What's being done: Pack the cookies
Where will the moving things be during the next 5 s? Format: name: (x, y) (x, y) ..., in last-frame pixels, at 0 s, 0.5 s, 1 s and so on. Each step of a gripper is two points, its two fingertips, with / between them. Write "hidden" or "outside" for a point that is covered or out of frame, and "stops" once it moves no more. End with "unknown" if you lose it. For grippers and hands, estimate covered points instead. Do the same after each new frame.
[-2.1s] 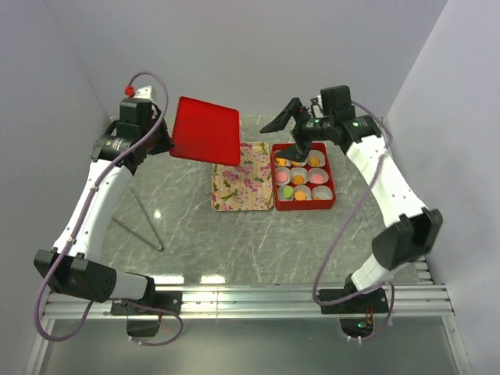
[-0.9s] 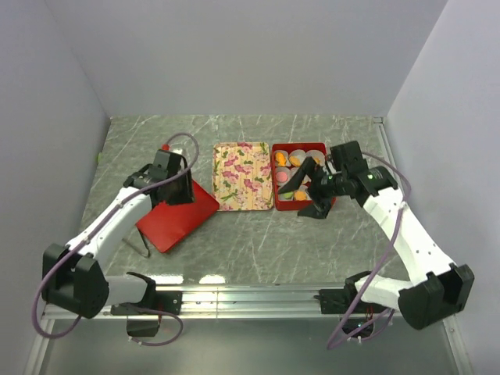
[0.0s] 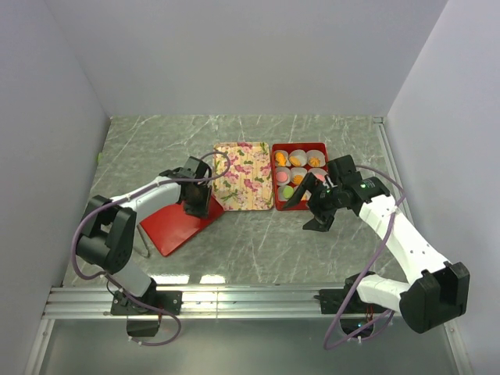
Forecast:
red box lid: (182, 219) (182, 219) (180, 223) (174, 230) (217, 164) (243, 128) (250, 110) (256, 95) (258, 96) (260, 97) (262, 96)
metal tongs: (127, 230) (127, 230) (122, 234) (113, 238) (108, 241) stops
robot's left gripper: (201, 217)/(207, 217) (204, 209)/(211, 210) (205, 224)/(211, 225) (210, 220)/(210, 220) (231, 150)/(231, 150) (250, 103)/(250, 103) (252, 86)/(252, 86) (245, 67)/(245, 67) (246, 70)/(246, 70) (245, 70)/(245, 70) (237, 67)/(237, 67)
robot's right gripper: (284, 208)/(303, 227) (284, 211)/(303, 231) (285, 217)/(305, 236) (287, 216)/(307, 234) (273, 175)/(285, 194) (297, 139)/(300, 159) (292, 124)/(284, 145) (275, 118)/(265, 139) (265, 109)/(253, 129) (270, 92)/(255, 110) (276, 88)/(272, 91)

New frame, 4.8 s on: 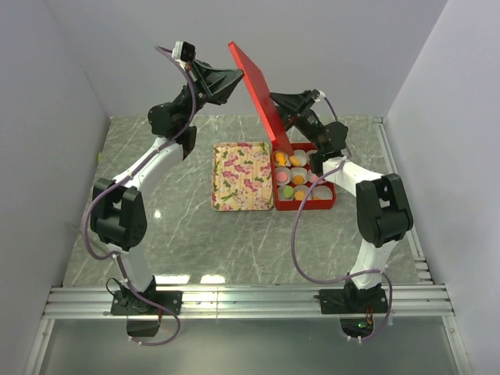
red box lid: (261, 98) (264, 94) (292, 116) (308, 158) (310, 154) (310, 156) (307, 163) (305, 168) (305, 172) (308, 173) (306, 178)
robot's left gripper: (243, 72)/(243, 72) (232, 70)/(232, 70) (248, 115)/(246, 113) (255, 150)/(252, 142) (261, 138)/(279, 127) (250, 166)/(272, 160) (258, 165)/(278, 159) (262, 177)/(282, 172) stops
robot's right gripper: (270, 93)/(261, 103) (286, 83)/(282, 85) (329, 96)/(326, 98) (328, 136)/(327, 138) (326, 133)/(325, 135) (328, 133)/(327, 136) (326, 147)/(325, 150) (324, 153)/(323, 155) (324, 148)/(323, 155) (327, 164)/(330, 173) (326, 169)/(331, 177)

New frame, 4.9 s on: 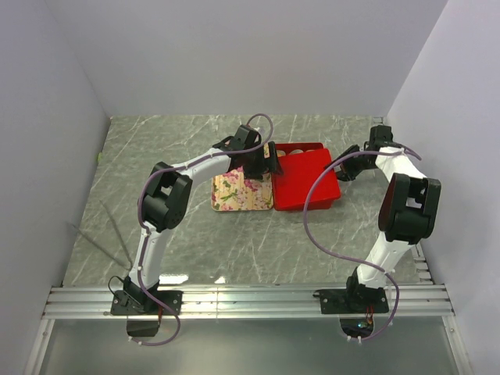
red box lid: (306, 178) (306, 180) (305, 177) (301, 172) (296, 171) stops
robot's left gripper: (263, 178)/(282, 174) (264, 179)/(283, 175) (264, 182)/(283, 178) (264, 182)/(283, 177) (265, 184)/(283, 180) (264, 185)/(272, 183) (250, 183)/(268, 177) (232, 155)/(253, 147) (178, 133)/(206, 125) (137, 190)/(163, 181) (126, 209)/(150, 196)
robot's right gripper: (326, 169)/(330, 177) (326, 173)/(336, 185) (323, 172)/(334, 184) (321, 162)/(330, 174) (315, 161)/(325, 173) (312, 162)/(322, 173) (312, 161)/(323, 173) (318, 153)/(330, 165) (297, 153)/(315, 162) (324, 177)/(345, 183) (331, 175)/(355, 183)

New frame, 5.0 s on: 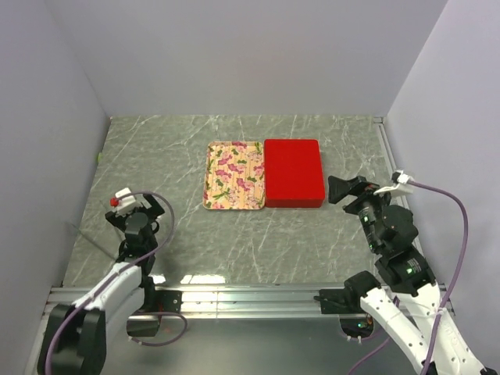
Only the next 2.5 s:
robot's left gripper: (125, 209)/(149, 196) (133, 186)/(157, 177) (137, 182)/(162, 175) stops
robot's right gripper: (331, 176)/(355, 184) (320, 188)/(347, 189) (330, 182)/(357, 186) (329, 180)/(354, 183) stops

